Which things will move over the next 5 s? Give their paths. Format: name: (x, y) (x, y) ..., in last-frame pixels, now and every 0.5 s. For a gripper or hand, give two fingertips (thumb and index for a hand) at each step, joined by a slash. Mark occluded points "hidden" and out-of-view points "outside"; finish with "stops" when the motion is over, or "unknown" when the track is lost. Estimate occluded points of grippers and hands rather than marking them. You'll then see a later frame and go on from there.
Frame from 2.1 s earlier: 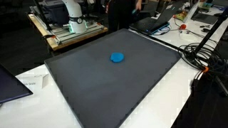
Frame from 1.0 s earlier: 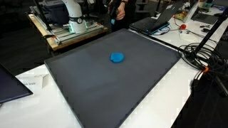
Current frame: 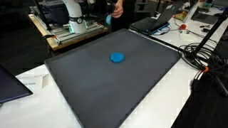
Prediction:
teal measuring scoop: (109, 18) (109, 16) (108, 17) (108, 17) (109, 17) (115, 14) (118, 13) (120, 12) (123, 14) (131, 22) (129, 35)
hand on the right: (113, 10)/(111, 15) (112, 9)/(111, 13) (112, 10)/(111, 14) (113, 12)/(113, 16) (125, 15)/(125, 18) (135, 10)/(135, 12) (133, 7)/(133, 9) (130, 6)/(131, 8) (135, 7)/(135, 10) (136, 9)/(136, 11) outside
hand on the left: outside outside outside outside outside (109, 10)/(108, 14) (108, 6)/(107, 10) (108, 2)/(105, 6) (108, 1)/(106, 5) (108, 2)/(105, 5) (105, 2)/(102, 6)
gripper: (109, 8)/(113, 3) (108, 9)/(112, 3) (109, 9)/(111, 6) (109, 9)/(111, 6) (109, 8)/(112, 6) (112, 5)/(115, 1) (115, 1)/outside (115, 1)/outside (117, 2)/outside (128, 11)/(134, 8) (129, 26)/(134, 24)

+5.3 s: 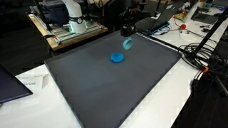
teal measuring scoop: (128, 42) (125, 48) (126, 48) (127, 44) (125, 39) (125, 38) (126, 38) (125, 40) (124, 41) (124, 43) (126, 44)
hand on the right: outside outside outside outside outside outside (135, 2)/(136, 4) (135, 3)/(136, 5) (135, 4)/(136, 6) (135, 5)/(135, 8) (135, 6)/(135, 9)
hand on the left: (103, 2)/(100, 6) outside outside (110, 1)/(107, 4) stops
gripper: (127, 33)/(132, 31) (124, 40)/(129, 38) (125, 39)/(130, 38) (127, 35)/(132, 35) (128, 28)/(133, 28) (126, 22)/(131, 25) (130, 26)/(135, 29) (130, 28)/(134, 33) (130, 29)/(133, 34) (132, 32)/(135, 37) (133, 34)/(135, 39)

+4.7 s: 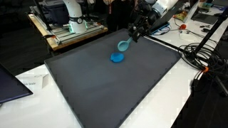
hand on the right: (135, 6)/(135, 8) (135, 6)/(135, 9) (135, 6)/(135, 9) (134, 6)/(135, 8) (134, 6)/(134, 8) outside outside outside outside (131, 4)/(131, 7) (130, 5)/(131, 7)
hand on the left: (111, 1)/(108, 4) (110, 1)/(107, 4) (109, 1)/(106, 5) (108, 2)/(105, 5) (107, 2)/(104, 6) (106, 3)/(102, 6) (105, 3)/(102, 6) outside outside outside outside
gripper: (132, 33)/(135, 38) (133, 34)/(136, 38) (139, 29)/(142, 32) (136, 29)/(140, 30) (130, 31)/(134, 29) (126, 31)/(130, 28) (125, 33)/(128, 29) (124, 34)/(128, 30) (122, 39)/(125, 34) (120, 44)/(123, 37) (120, 48)/(122, 41)

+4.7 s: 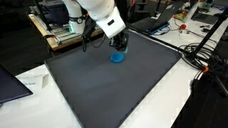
teal measuring scoop: (124, 48) (123, 48) (124, 45) (127, 44) (126, 47) (123, 50) (120, 49) (120, 45) (120, 44) (119, 41) (118, 40)
gripper: (121, 46)/(123, 39) (119, 49)/(121, 41) (119, 48)/(120, 40) (121, 49)/(122, 41) (121, 52)/(123, 44) (117, 54)/(119, 46) (114, 52)/(117, 45) (113, 46)/(116, 39) (115, 42)/(119, 35) (114, 37)/(119, 32) (111, 32)/(116, 27)

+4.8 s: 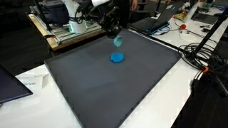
teal measuring scoop: (117, 40) (119, 40) (120, 41) (122, 43) (123, 48) (122, 51) (122, 52) (121, 53) (120, 53) (119, 53) (118, 53)
gripper: (112, 34)/(117, 29) (111, 32)/(115, 27) (113, 32)/(117, 27) (117, 38)/(121, 33) (118, 44)/(122, 39) (117, 47)/(120, 42) (117, 48)/(120, 44) (116, 49)/(118, 44) (115, 49)/(117, 44) (113, 49)/(116, 44) (112, 49)/(115, 45)

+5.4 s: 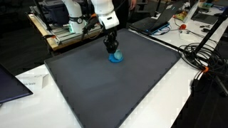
teal measuring scoop: (117, 53) (116, 53) (116, 53) (115, 53) (107, 53) (101, 50) (102, 44) (104, 39) (105, 35) (108, 33) (109, 32)
blue dough disc: (116, 58) (115, 58) (115, 58) (114, 58) (105, 57) (102, 57) stops
gripper: (111, 49)/(114, 45) (111, 49)/(113, 45) (110, 49)/(113, 45) (110, 49)/(112, 45) (105, 48)/(108, 44) (101, 45)/(104, 40) (100, 37)/(104, 34) (103, 29)/(107, 27) (105, 24)/(110, 23) (108, 19)/(114, 20) (109, 18)/(115, 19)

